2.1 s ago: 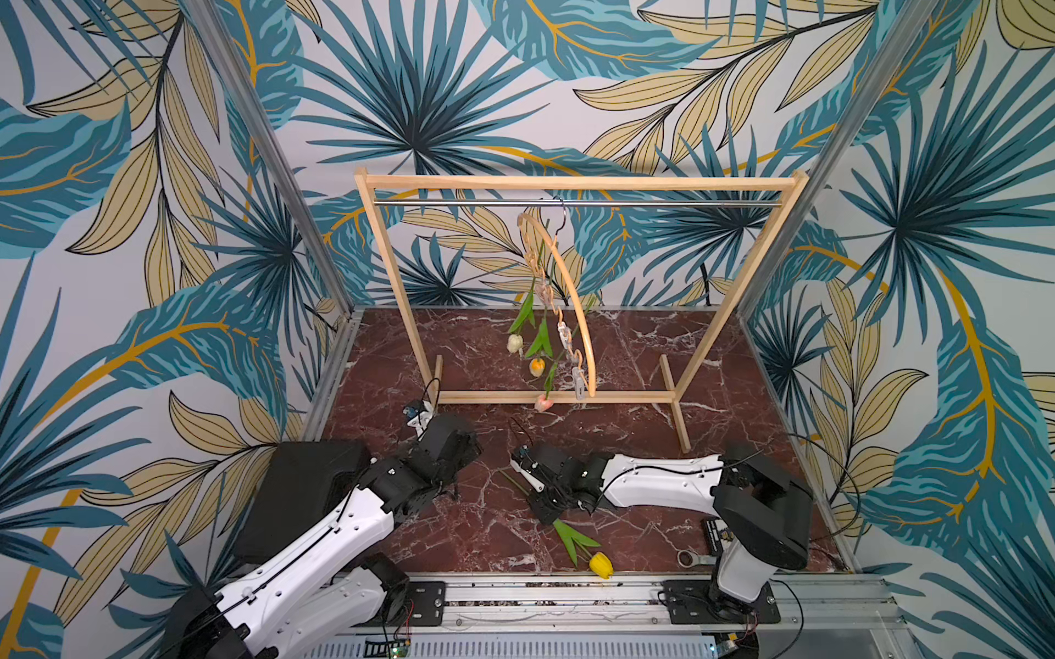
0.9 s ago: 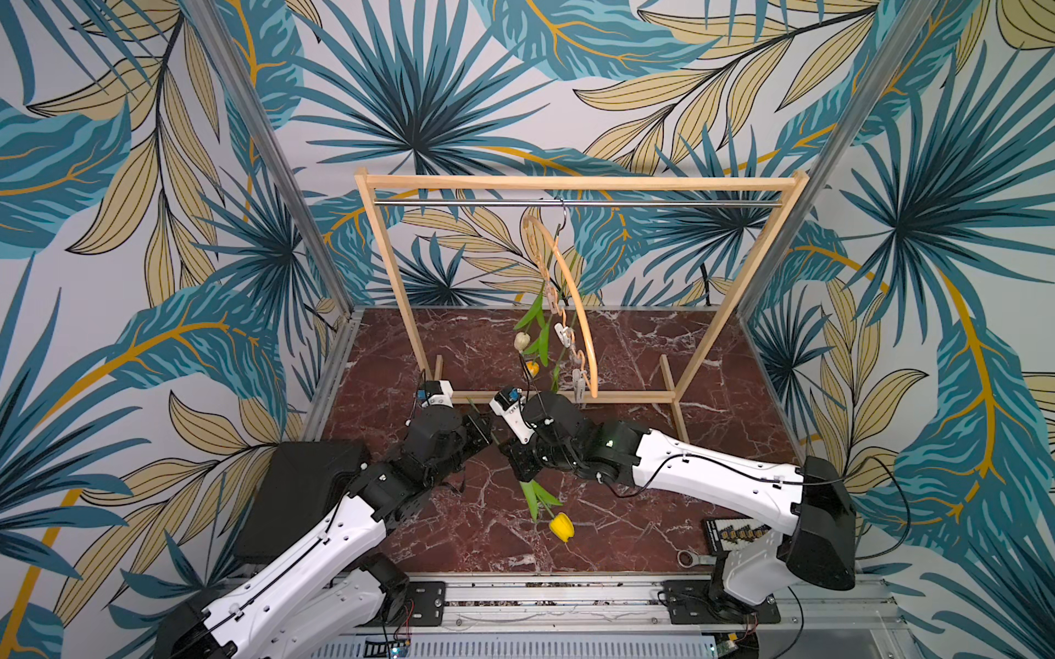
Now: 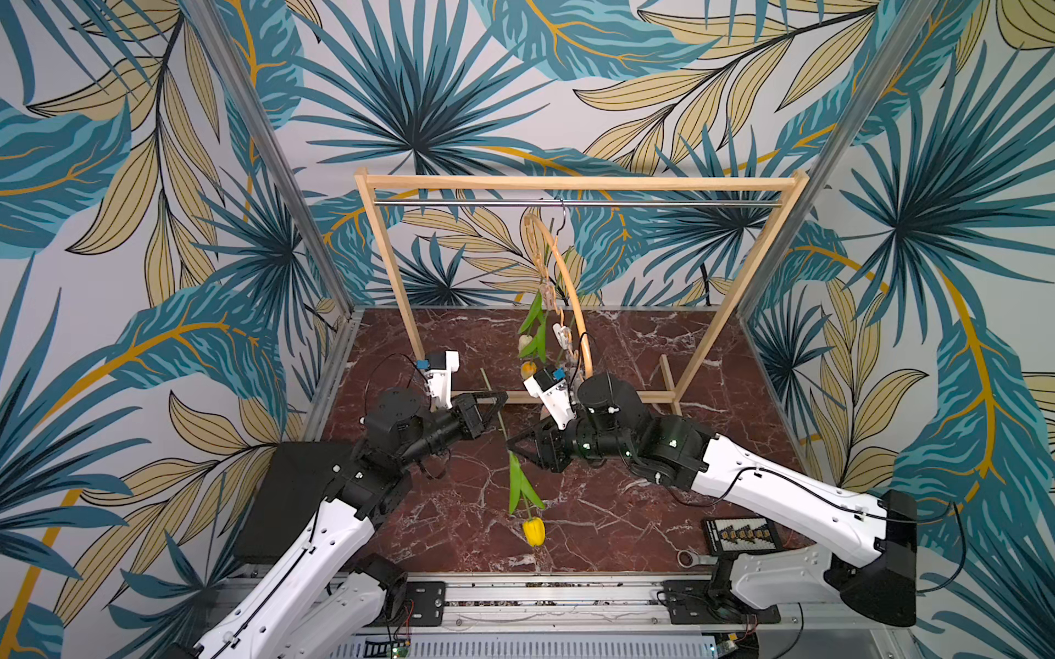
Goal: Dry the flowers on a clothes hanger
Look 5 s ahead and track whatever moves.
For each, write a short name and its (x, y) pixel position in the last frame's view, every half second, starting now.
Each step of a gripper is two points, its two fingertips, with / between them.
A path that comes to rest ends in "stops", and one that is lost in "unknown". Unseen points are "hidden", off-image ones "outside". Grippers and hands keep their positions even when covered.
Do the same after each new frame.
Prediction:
yellow tulip: (519, 479) (521, 482) (522, 483) (523, 483) (520, 480) (524, 478) (536, 476) (542, 479) (562, 506) (602, 452) (650, 403)
white tulip: (532, 318) (532, 329) (530, 319) (529, 327) (525, 323) (523, 327) (518, 327) (524, 323) (515, 329) stops
robot's left gripper: (504, 395)/(505, 394) (512, 395)/(512, 395) (512, 391)/(513, 391) (514, 390)/(514, 390) (514, 387)/(515, 387) (508, 387)/(515, 387) (511, 391)/(512, 391) (495, 385)/(514, 383) (467, 379)/(492, 372) stops
robot's right gripper: (509, 444)/(519, 437) (511, 446)/(515, 443) (511, 448)/(514, 444) (510, 440)/(512, 438) (509, 435)/(510, 434) (509, 432)/(509, 431) (515, 432)/(515, 432) (521, 437)/(522, 437) (537, 467)/(537, 467) (577, 429)/(578, 428) (651, 354)/(652, 353)

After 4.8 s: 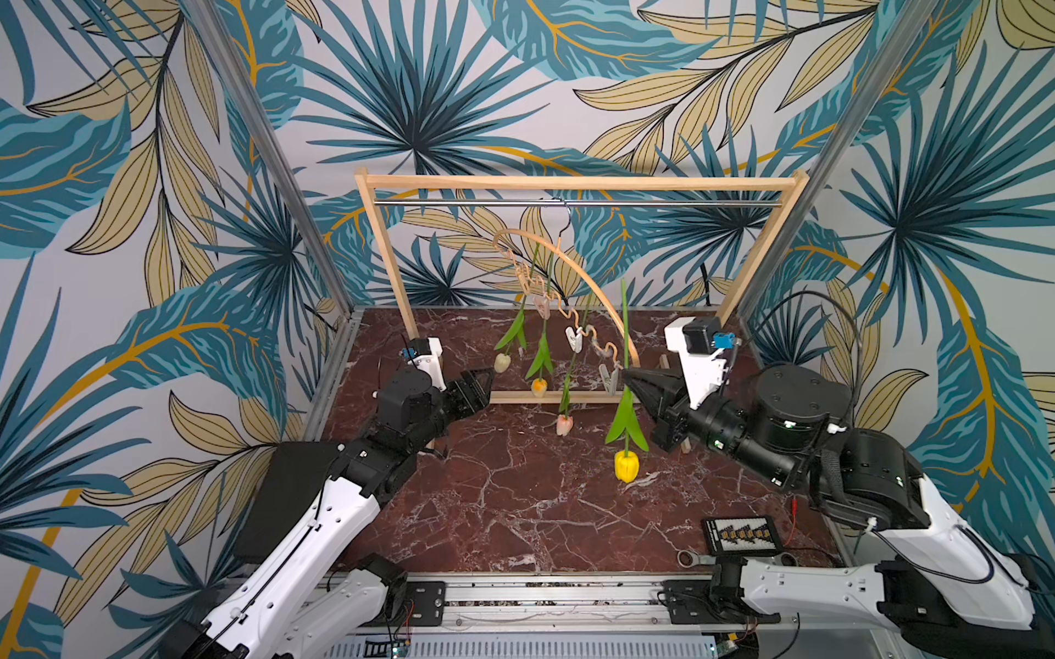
yellow tulip: (626, 417) (668, 404) (666, 430) (643, 451) (632, 456) (627, 458) (626, 460) (626, 462) (626, 463) (625, 466) (626, 473)
robot's left gripper: (468, 381)/(492, 371) (495, 384)/(521, 380) (557, 375)/(587, 386) (578, 382)/(606, 398) (583, 377)/(611, 391) (582, 376)/(611, 390) (587, 366)/(615, 381) (591, 369)/(613, 382) (592, 370)/(611, 381) stops
robot's right gripper: (624, 373)/(624, 373) (683, 354)/(684, 353) (666, 391)/(667, 391) (642, 403)/(642, 403) (629, 407)/(629, 407) (621, 409)/(622, 409) (621, 412)/(621, 412) (620, 413)/(620, 413) (620, 414)/(620, 414) (618, 419)/(618, 419) (623, 429)/(623, 429)

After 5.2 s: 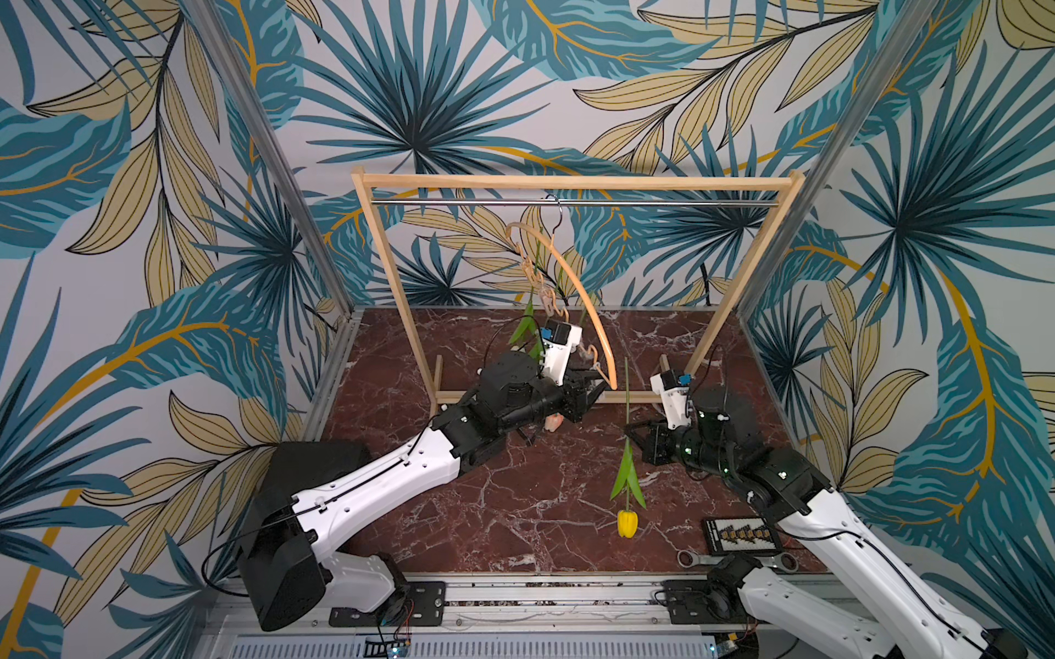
yellow tulip: (628, 474) (617, 473) (608, 467) (601, 463) stops
peach clothes hanger with clips: (570, 298) (560, 295) (553, 293) stops
white tulip: (524, 328) (513, 321) stops
robot's right gripper: (626, 429)/(626, 429) (619, 427)/(620, 427) (612, 422)/(612, 422) (606, 415)/(606, 415) stops

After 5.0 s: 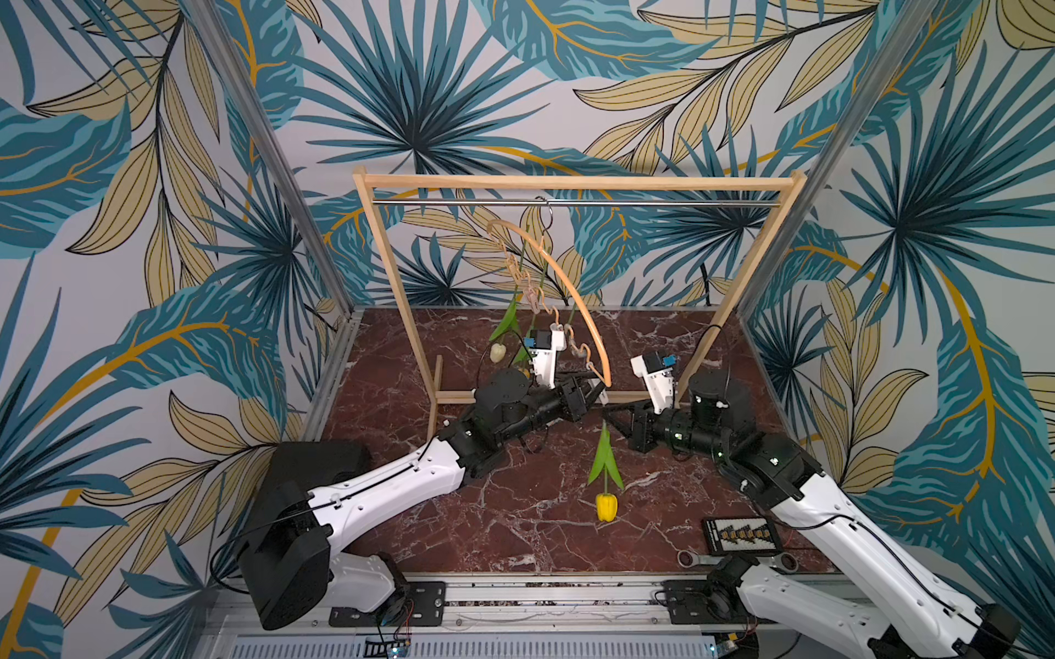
yellow tulip: (605, 458) (603, 457) (601, 457) (600, 456) (602, 455) (589, 409) (597, 413) (590, 409) (595, 403) (595, 394) (597, 393)
robot's left gripper: (599, 375)/(608, 376) (598, 374)/(606, 375) (590, 376)/(608, 377) (571, 390)/(598, 393) (514, 390)/(551, 391) (455, 396)/(503, 389) (384, 379)/(436, 366) (347, 412)/(392, 393) (371, 399)/(414, 388) (389, 393)/(430, 393) (394, 393)/(435, 394)
robot's right gripper: (602, 412)/(602, 412) (599, 410)/(599, 410) (601, 409)/(601, 409) (603, 408)/(604, 408) (606, 408)/(608, 408) (618, 403)/(639, 402) (640, 380)/(688, 382) (676, 368)/(725, 379) (695, 395)/(738, 411) (667, 392)/(707, 398) (664, 390)/(703, 395)

